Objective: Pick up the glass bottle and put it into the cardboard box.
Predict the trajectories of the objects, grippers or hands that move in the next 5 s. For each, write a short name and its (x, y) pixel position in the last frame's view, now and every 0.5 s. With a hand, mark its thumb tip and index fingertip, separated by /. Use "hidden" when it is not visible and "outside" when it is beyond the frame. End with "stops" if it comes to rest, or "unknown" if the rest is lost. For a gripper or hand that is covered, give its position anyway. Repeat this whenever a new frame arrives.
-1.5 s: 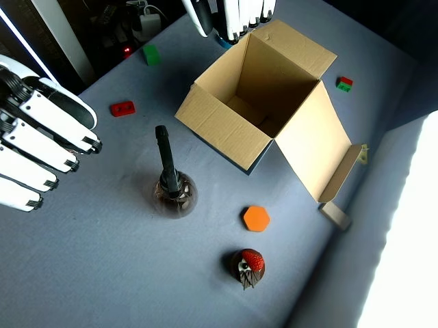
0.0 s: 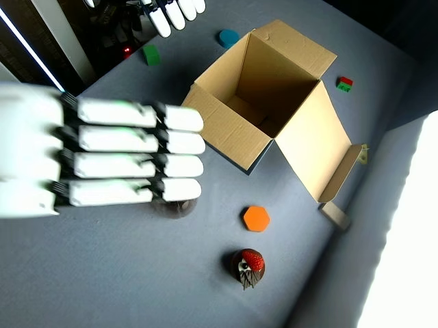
glass spray bottle with black nozzle: (172, 184) (172, 184) (172, 184) (172, 184) (174, 183) (173, 184) (170, 181) (171, 151) (180, 126) (188, 102) (224, 71)
left robot hand: (106, 126)/(202, 121) (119, 143)/(209, 144) (136, 159)/(218, 168) (147, 164)/(233, 177) (156, 171)/(234, 185) (157, 174)/(225, 186) (156, 172)/(194, 178) (153, 136)/(195, 141) (156, 98)/(201, 101) (159, 60)/(206, 60) (202, 34)/(250, 29)
right robot hand: (92, 7)/(166, 36) (92, 34)/(158, 64) (94, 58)/(155, 87) (109, 66)/(169, 91) (118, 79)/(176, 103) (120, 84)/(177, 109) (125, 86)/(181, 110) (135, 85)/(186, 102) stops

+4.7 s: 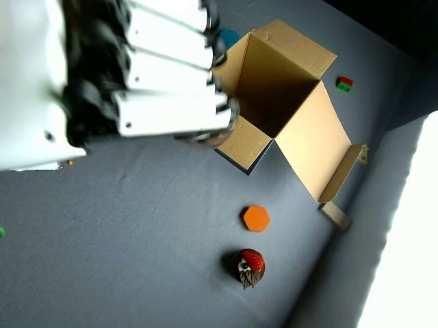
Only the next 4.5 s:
glass spray bottle with black nozzle: (192, 92) (240, 66) (260, 79) (258, 84) (255, 86) (241, 95) (238, 95) stops
left robot hand: (161, 44)/(209, 44) (222, 34)/(268, 28) (250, 51)/(287, 46) (249, 59)/(286, 55) (245, 59)/(282, 55) (241, 48)/(308, 41) (193, 28)/(268, 27) (154, 45)/(213, 43) (120, 71)/(158, 68) (92, 92)/(114, 87)
right robot hand: (137, 85)/(188, 102) (139, 83)/(188, 102) (140, 83)/(189, 102) (137, 83)/(189, 102) (135, 84)/(187, 101) (134, 84)/(186, 101) (131, 74)/(182, 93) (141, 63)/(184, 78) (154, 53)/(188, 61) (164, 44)/(191, 48)

